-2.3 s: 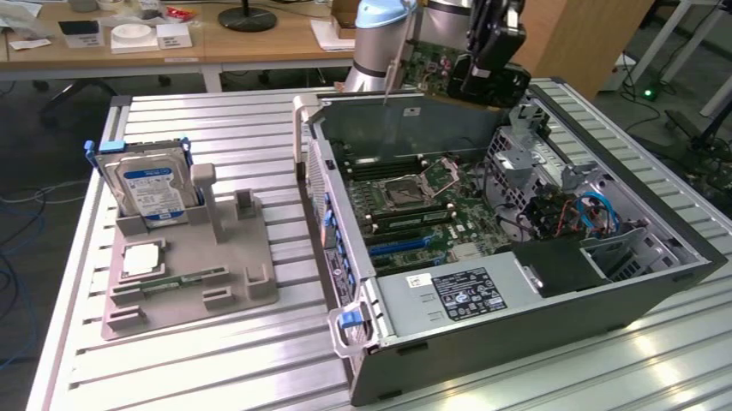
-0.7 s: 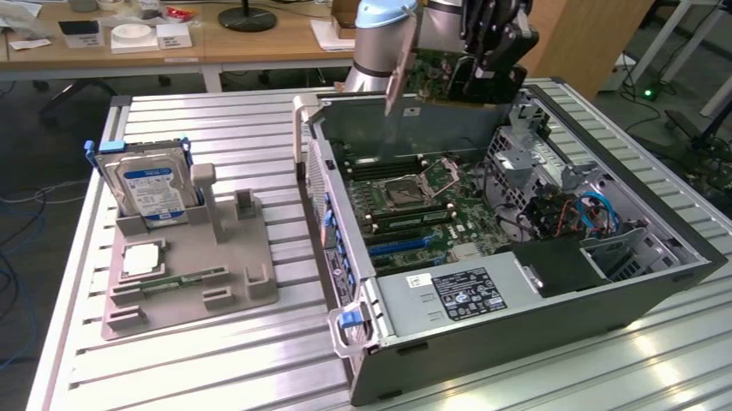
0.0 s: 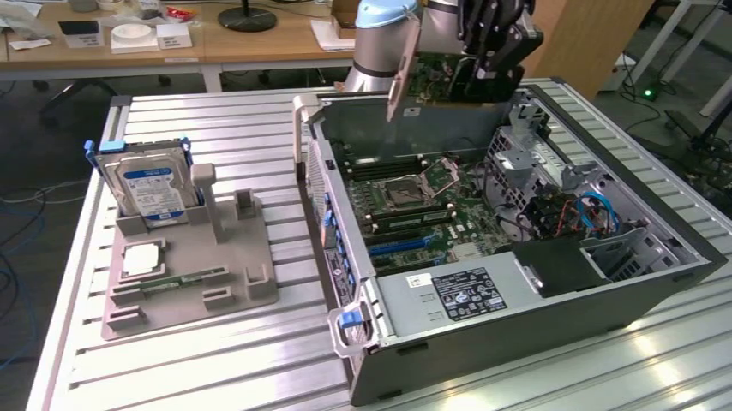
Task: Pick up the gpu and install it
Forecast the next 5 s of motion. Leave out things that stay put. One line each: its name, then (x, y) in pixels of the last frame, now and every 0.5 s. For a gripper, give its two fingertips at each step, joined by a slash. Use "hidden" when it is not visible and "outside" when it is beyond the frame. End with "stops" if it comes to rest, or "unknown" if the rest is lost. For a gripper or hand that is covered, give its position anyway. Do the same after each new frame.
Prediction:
graphics card: (460, 76) (460, 78) (460, 79) (460, 81) (461, 84) (460, 87) (460, 90) (460, 93) (461, 95) (462, 98) (464, 101)
gripper: (465, 85)/(471, 94) (464, 86)/(472, 94) (464, 86)/(472, 94) (463, 87)/(473, 95) (463, 87)/(473, 95) (462, 90)/(472, 98) (461, 95)/(471, 103) (463, 97)/(473, 105) (465, 99)/(474, 107) (467, 102)/(476, 110) (470, 104)/(479, 112)

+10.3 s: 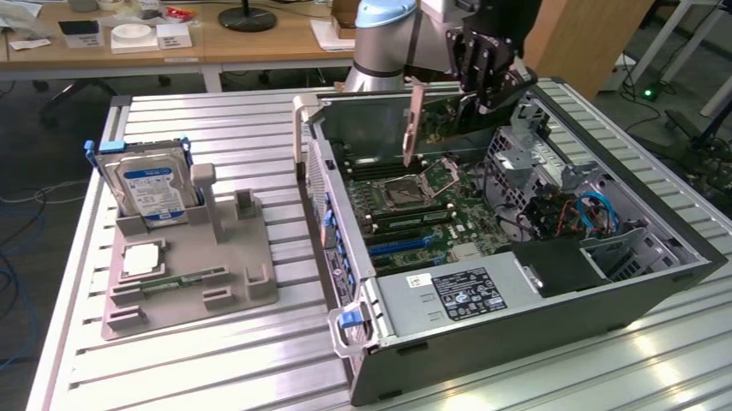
graphics card: (462, 115) (461, 117) (461, 118) (460, 119) (458, 122) (456, 126) (454, 130) (452, 134) (445, 138) (441, 143) (438, 148)
gripper: (467, 117)/(475, 125) (465, 118)/(473, 126) (466, 120)/(474, 128) (467, 121)/(474, 129) (467, 124)/(474, 133) (464, 129)/(471, 138) (463, 134)/(469, 143) (462, 137)/(468, 145) (455, 142)/(460, 150) (451, 145)/(456, 154) (449, 151)/(454, 159)

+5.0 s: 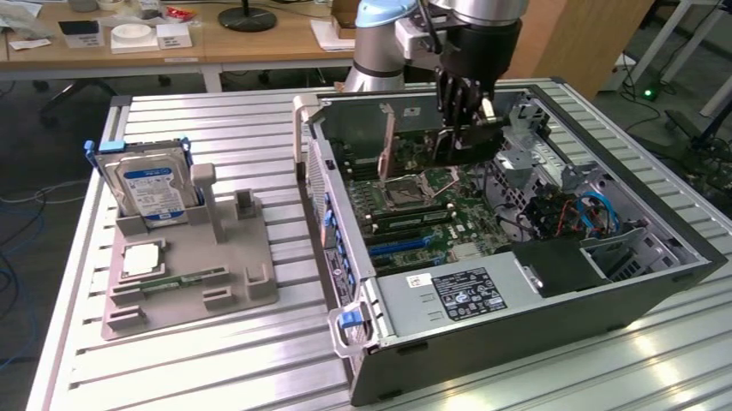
graphics card: (438, 148) (430, 154) (425, 160) (422, 167) (420, 174) (418, 181) (416, 187) (416, 191) (415, 195) (414, 201) (414, 207)
gripper: (449, 151)/(454, 159) (443, 156)/(448, 165) (438, 162)/(443, 170) (434, 169)/(439, 178) (431, 178)/(436, 187) (427, 184)/(432, 194) (427, 191)/(431, 200) (425, 193)/(429, 202) (423, 197)/(428, 207) (421, 202)/(426, 211) (422, 209)/(426, 218)

